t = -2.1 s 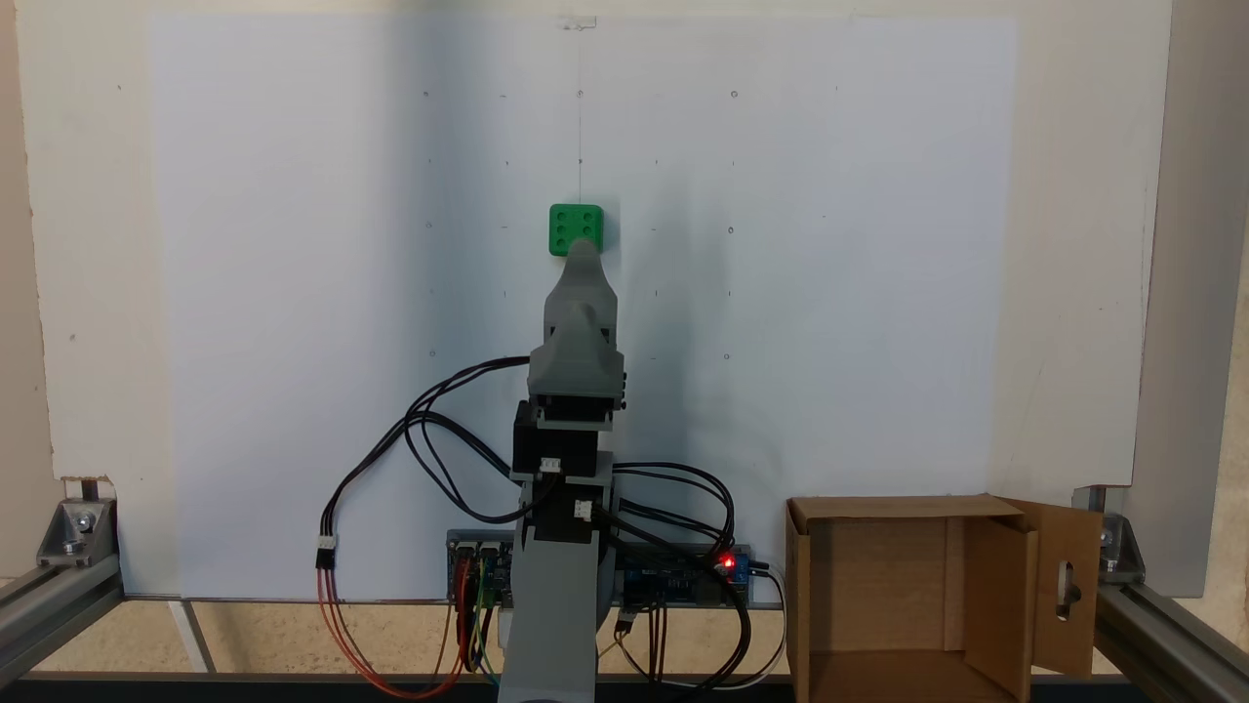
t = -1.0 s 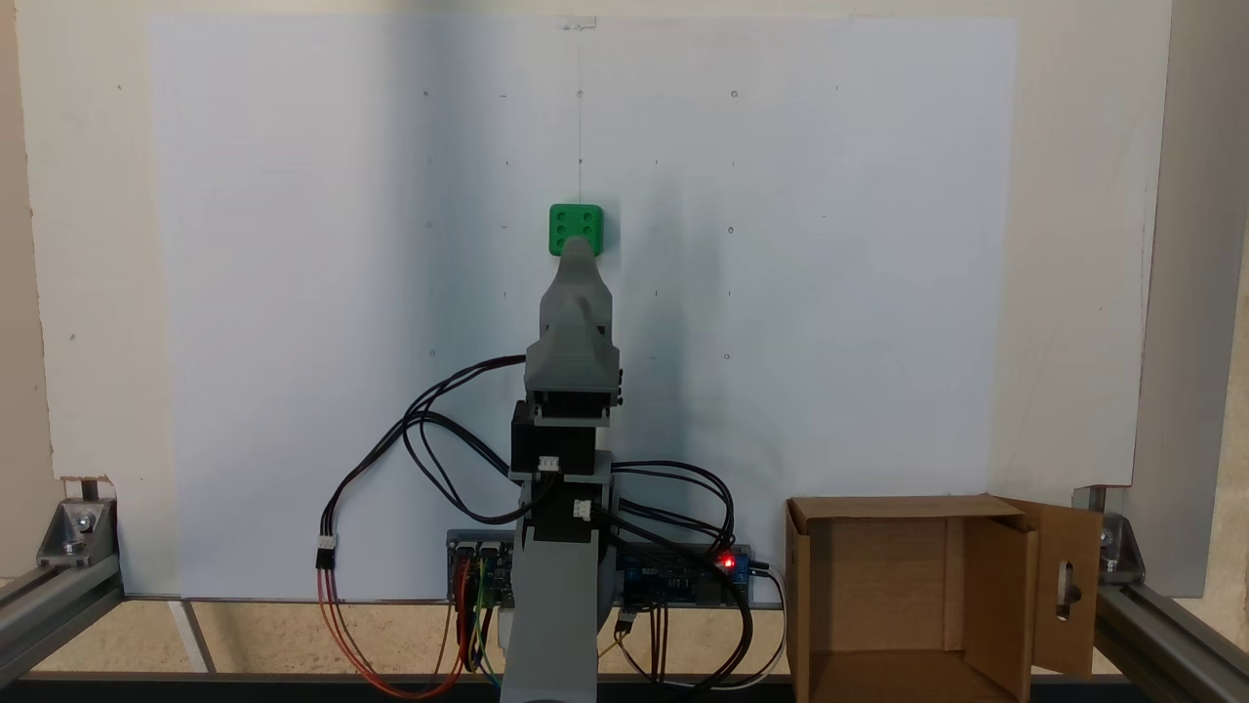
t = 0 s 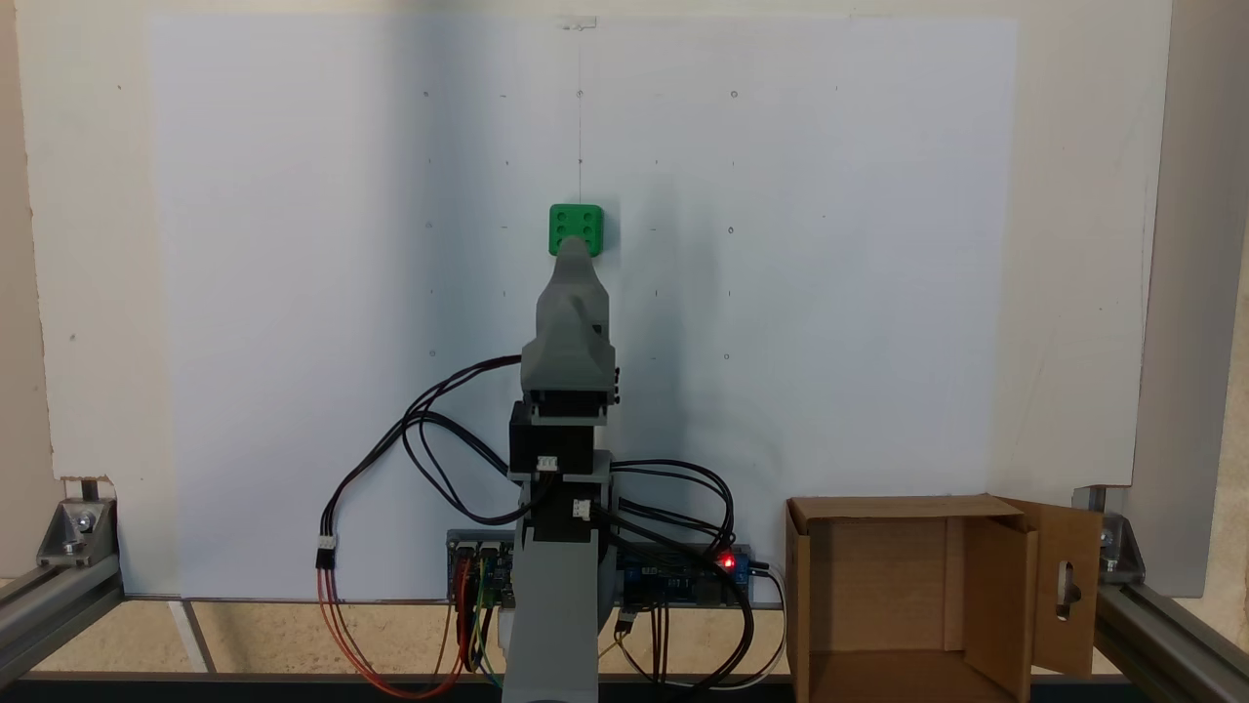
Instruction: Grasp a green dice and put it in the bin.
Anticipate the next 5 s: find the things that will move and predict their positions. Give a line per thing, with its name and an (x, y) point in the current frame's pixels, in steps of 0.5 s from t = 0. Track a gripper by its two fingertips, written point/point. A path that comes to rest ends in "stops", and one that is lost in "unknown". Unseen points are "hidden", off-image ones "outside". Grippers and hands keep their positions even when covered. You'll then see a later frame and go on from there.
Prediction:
gripper: (553, 378)/(563, 314) (591, 214)/(597, 215) (529, 164)/(543, 204) (545, 197)/(550, 279) (552, 126)/(552, 212) (568, 128)/(565, 211) (572, 137)/(569, 215) (573, 141)/(570, 218) (577, 132)/(574, 208) (584, 128)/(579, 202) (582, 163)/(580, 199)

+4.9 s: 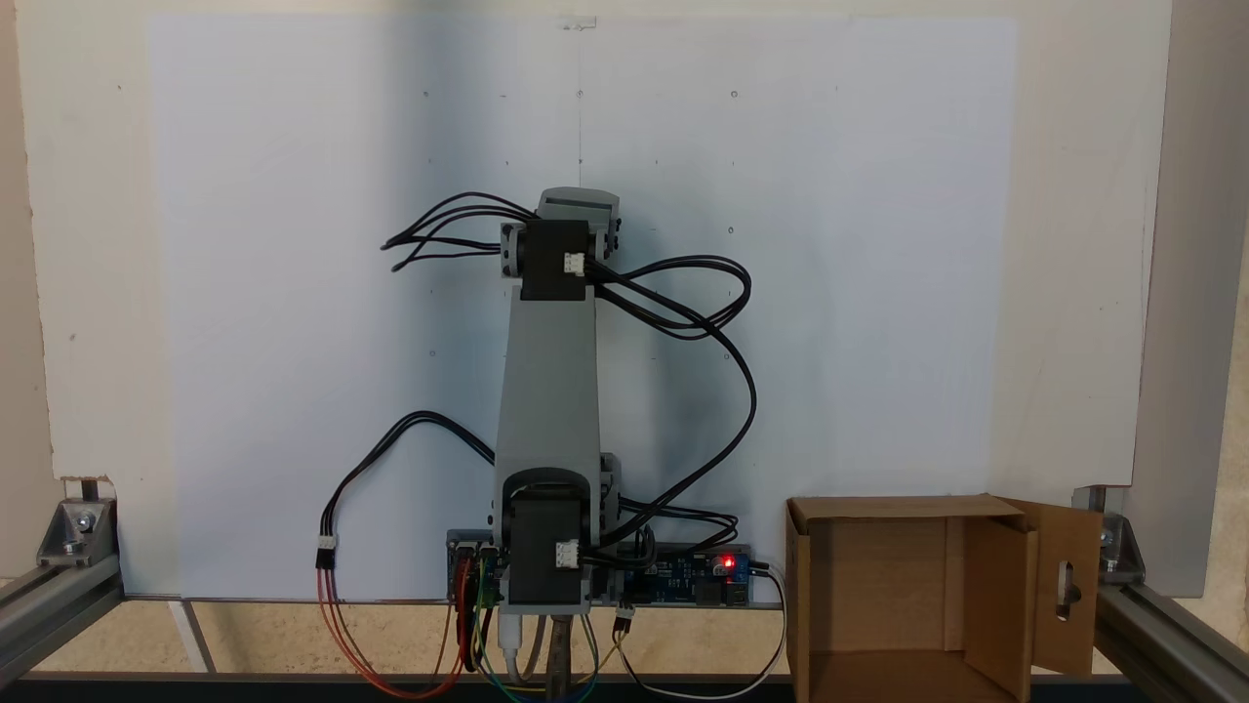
green dice: hidden hidden (716, 260) (933, 576) (913, 598) (904, 616) stops
gripper: (582, 164)/(580, 199) (571, 154)/(570, 190) (786, 196)/(769, 222) (1054, 593)/(1012, 592) (1014, 621)/(972, 619) (1182, 687)/(1101, 655) (913, 208)/(856, 226) (522, 172)/(533, 208) (565, 211)/(569, 214) (556, 308)/(561, 262) (556, 375)/(561, 312)

